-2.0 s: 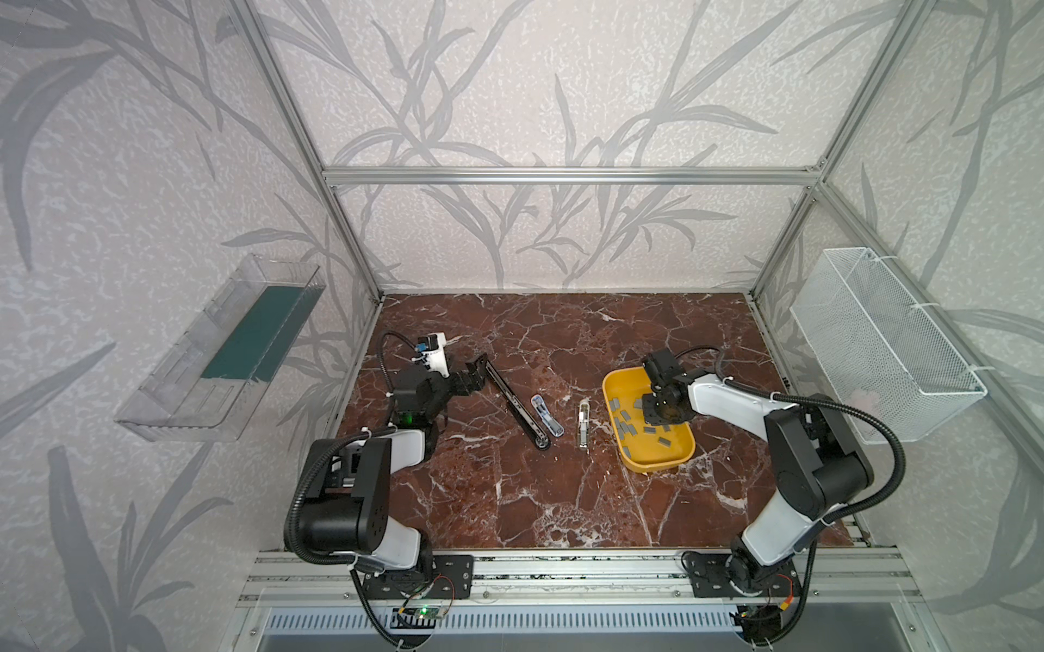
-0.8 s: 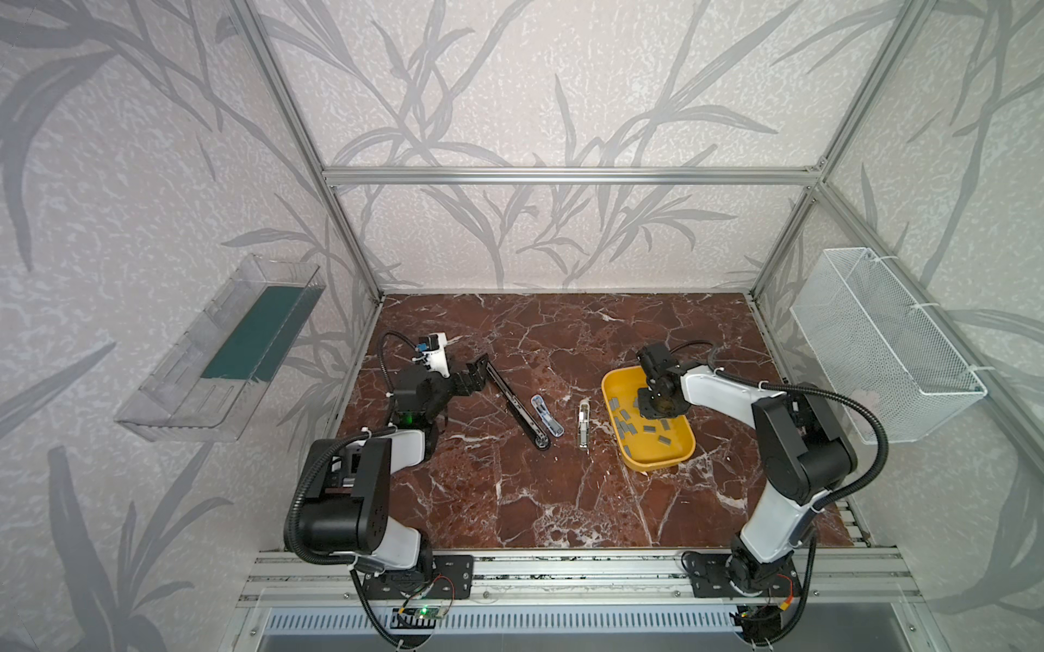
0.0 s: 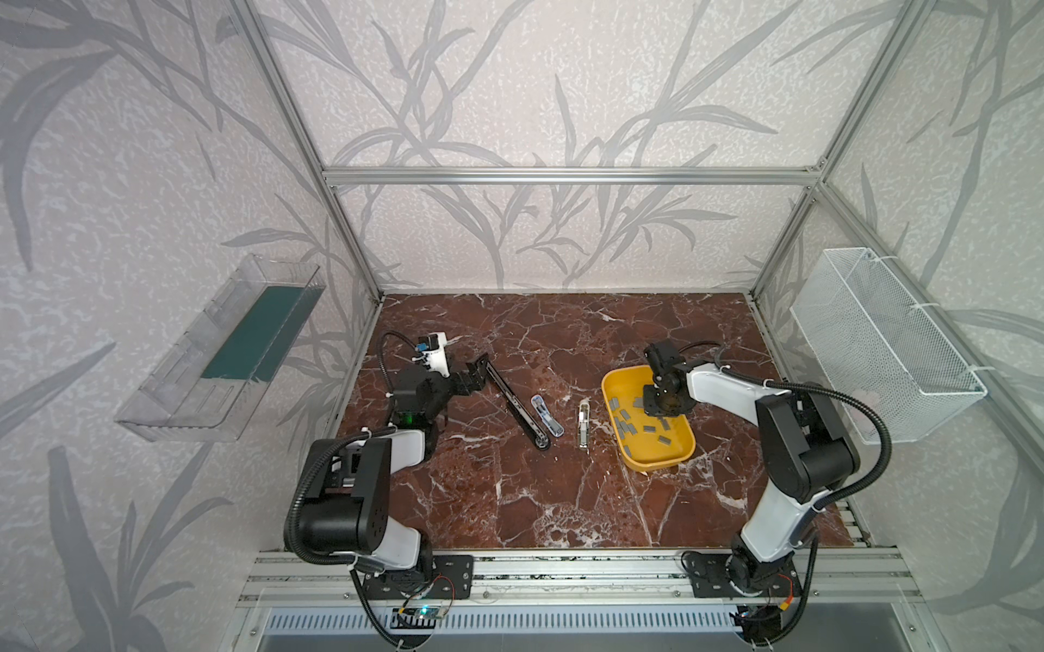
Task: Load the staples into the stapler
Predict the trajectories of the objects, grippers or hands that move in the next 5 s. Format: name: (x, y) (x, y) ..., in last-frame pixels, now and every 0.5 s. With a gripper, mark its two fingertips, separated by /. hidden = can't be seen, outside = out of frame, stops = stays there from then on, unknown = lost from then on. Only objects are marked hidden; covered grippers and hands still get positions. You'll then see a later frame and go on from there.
robot's left gripper: (457, 354)/(489, 356) (458, 353)/(489, 356) (458, 353)/(489, 356) (455, 353)/(487, 354) (434, 365)/(467, 358) (430, 375)/(464, 366) stops
robot's right gripper: (656, 410)/(660, 410) (654, 411)/(660, 411) (655, 411)/(659, 411) (660, 394)/(665, 394) (594, 395)/(598, 392) (537, 409)/(541, 406) (533, 422)/(536, 418) stops

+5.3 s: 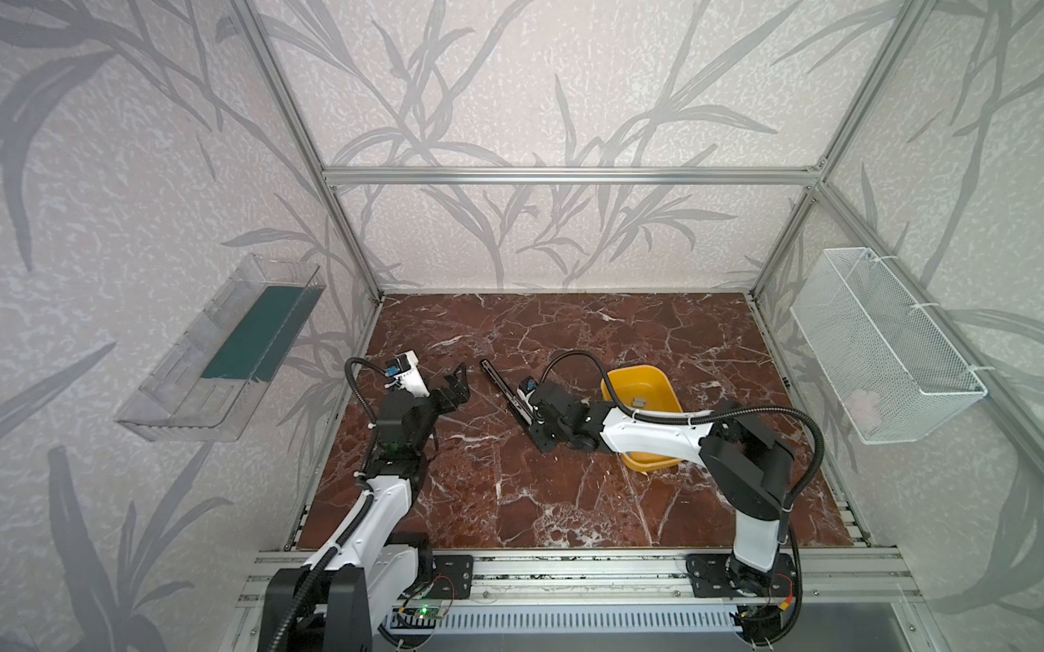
black stapler: (516, 404) (516, 404) (516, 404) (516, 404) (516, 404) (514, 405) (512, 407) (509, 413) (508, 417) (511, 419) (512, 427)
robot's left gripper: (430, 374)/(465, 366) (430, 374)/(465, 366) (432, 375)/(466, 367) (426, 381)/(454, 359) (432, 389)/(463, 370) (456, 397)/(485, 382) (477, 402)/(504, 387) (486, 396)/(509, 382) (482, 386)/(502, 372) (491, 365)/(510, 360) (501, 372)/(518, 373)
robot's right gripper: (533, 428)/(537, 425) (532, 433)/(539, 427) (530, 432)/(543, 423) (535, 445)/(547, 434) (537, 444)/(547, 435) (540, 439)/(544, 435) (536, 443)/(541, 439) (529, 449)/(534, 445) (531, 459)/(536, 456) stops

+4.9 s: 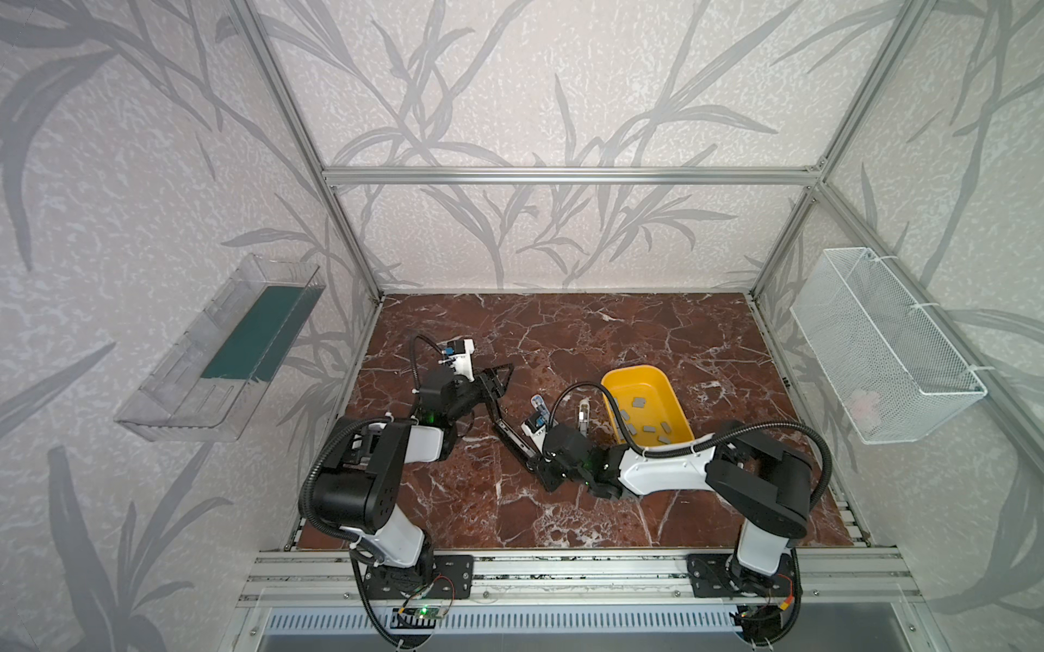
black stapler: (511, 425) (516, 432) (516, 427) (508, 416) (492, 398) (489, 400) (488, 401) (485, 401) (485, 401) (480, 404) (486, 414)
robot's left gripper: (498, 368)/(515, 367) (505, 371)/(527, 376) (503, 375)/(526, 382) (486, 366)/(515, 368) (426, 386)/(459, 369) (430, 394)/(460, 376) (430, 395)/(461, 376) (430, 394)/(461, 376) (432, 396)/(463, 378) (431, 397)/(461, 380) (438, 404)/(467, 388)
robot's right gripper: (529, 463)/(533, 459) (528, 463)/(536, 453) (531, 463)/(543, 449) (523, 458)/(537, 439) (494, 421)/(515, 396) (499, 394)/(508, 377) (494, 394)/(499, 384) (494, 390)/(497, 386) (493, 394)/(496, 390) (496, 407)/(499, 405) (495, 431)/(499, 431)

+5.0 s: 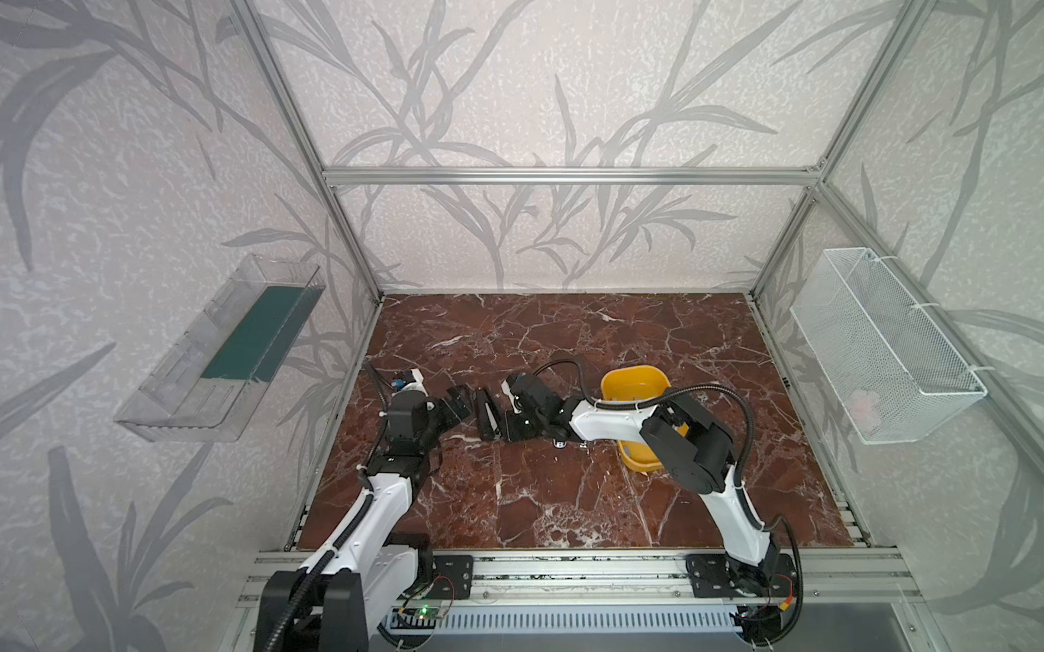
robot's left gripper: (438, 404)/(467, 388) (462, 418)/(480, 406) (484, 420)/(493, 416) (485, 414)/(494, 412) (488, 415)/(498, 412) (478, 398)/(510, 392) (452, 416)/(476, 407) (470, 417)/(488, 410) (474, 417)/(487, 413) (467, 402)/(484, 396) (509, 390)/(534, 391)
robot's right gripper: (495, 431)/(499, 431) (487, 428)/(490, 429) (487, 427)/(490, 428) (488, 425)/(497, 429) (498, 435)/(507, 437) (507, 424)/(516, 425) (488, 401)/(496, 399) (491, 416)/(499, 415) (491, 420)/(498, 418) (493, 413)/(505, 410) (534, 454)/(553, 445)

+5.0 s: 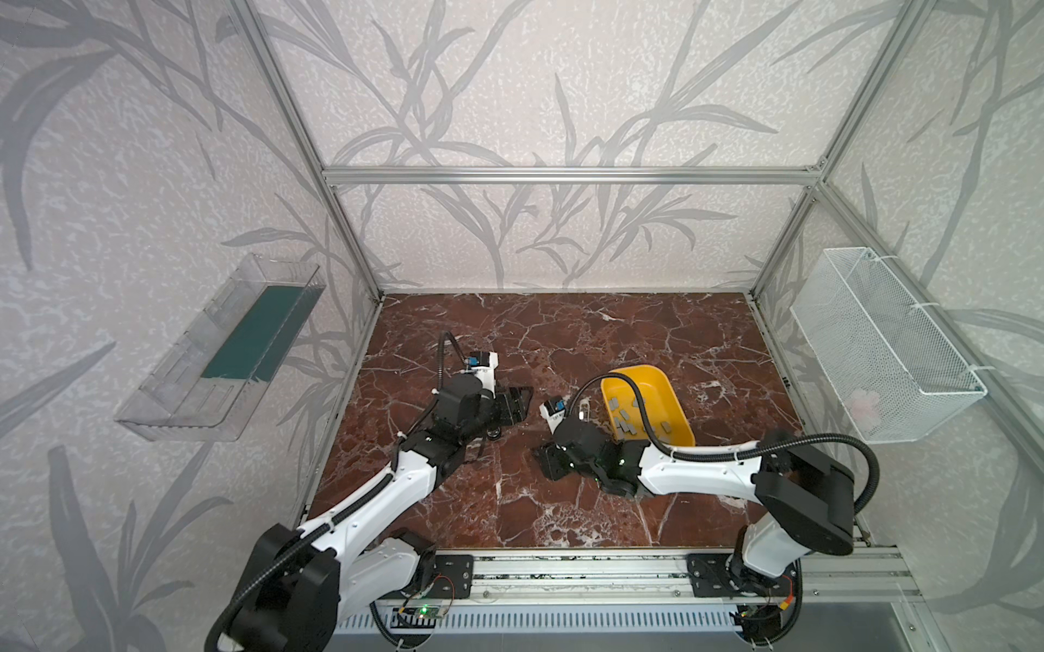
robot's right gripper: (532, 450)/(551, 441) (548, 461)/(568, 452) (547, 450)/(565, 442) (548, 442)/(564, 436) (553, 442)/(563, 438) (555, 445)/(563, 441) (555, 441)/(568, 435) (555, 413)/(566, 410) (550, 406)/(566, 401) stops

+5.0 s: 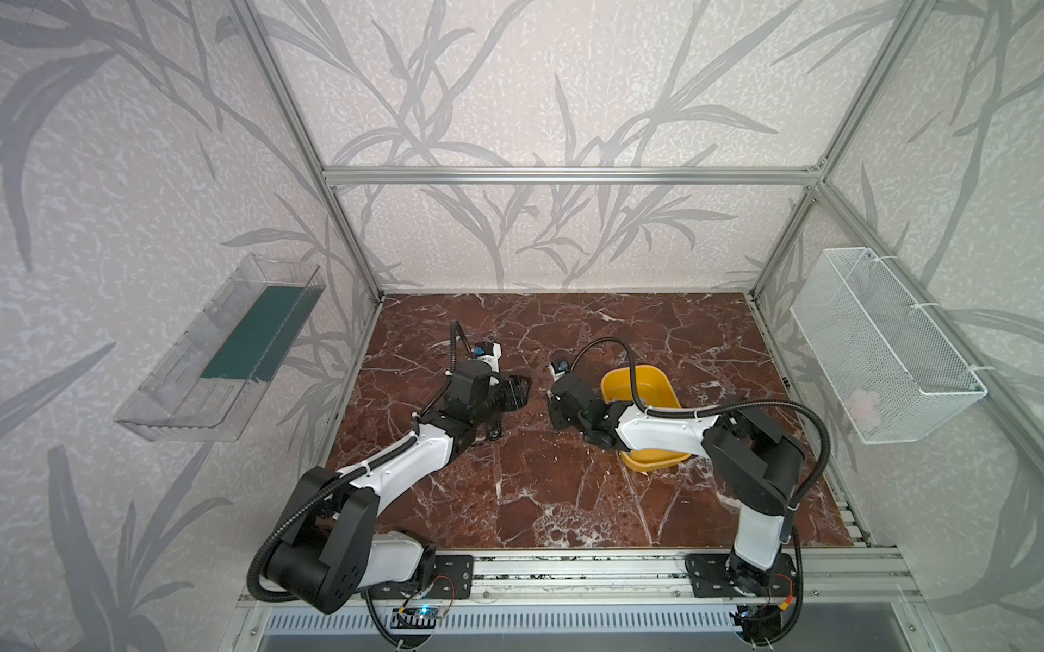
robot's left gripper: (511, 383)/(531, 381) (519, 392)/(538, 390) (531, 402)/(548, 404) (541, 400)/(555, 413) (550, 412)/(561, 430) (556, 426)/(565, 443) (559, 439)/(567, 453) (553, 457)/(561, 470) stops
robot's right gripper: (552, 400)/(562, 396) (554, 440)/(564, 435) (557, 459)/(575, 446) (559, 466)/(580, 448) (574, 466)/(595, 448) (583, 455)/(603, 440) (593, 442)/(611, 433) (585, 432)/(605, 423) (581, 433)/(600, 424) (580, 435)/(599, 426) (574, 428)/(593, 421)

